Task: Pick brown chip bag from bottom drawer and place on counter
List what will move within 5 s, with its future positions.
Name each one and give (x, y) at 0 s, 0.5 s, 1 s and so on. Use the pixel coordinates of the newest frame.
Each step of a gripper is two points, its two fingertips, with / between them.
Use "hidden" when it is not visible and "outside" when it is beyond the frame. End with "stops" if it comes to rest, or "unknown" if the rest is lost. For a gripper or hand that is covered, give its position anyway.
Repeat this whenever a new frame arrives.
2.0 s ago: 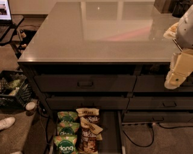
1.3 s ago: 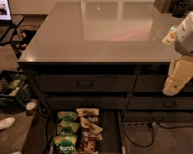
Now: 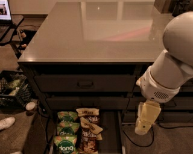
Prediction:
robot gripper: (140, 133)/(138, 83) (123, 136)/(126, 93) (107, 135)/(115, 100) (105, 137)/(113, 102) (98, 145)/(107, 113) (92, 149)/(102, 121) (89, 146)/(100, 120) (87, 145)/(98, 122) (86, 142)/(97, 121) (85, 139)/(95, 121) (84, 138)/(95, 122)

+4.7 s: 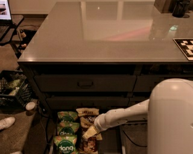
brown chip bag: (89, 136) (89, 136) (89, 136) (89, 136) (89, 137) (88, 137) (88, 137) (88, 137) (90, 136) (93, 135) (95, 133)
robot gripper: (84, 138)/(95, 121) (84, 138)/(95, 122) (83, 139)/(94, 123) (83, 140)/(93, 124) (85, 138)/(92, 127) (87, 135)/(91, 129) (88, 133)/(90, 130) (89, 132)/(90, 130) (90, 130)/(92, 128) (92, 129)/(94, 127) (94, 127)/(96, 125)

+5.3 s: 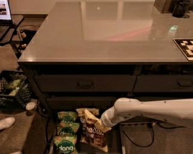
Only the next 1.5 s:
brown chip bag: (96, 131) (97, 128) (97, 125) (96, 123)
robot gripper: (95, 125)/(97, 123) (96, 123)/(97, 120) (96, 120)/(97, 118) (96, 118)/(97, 115)

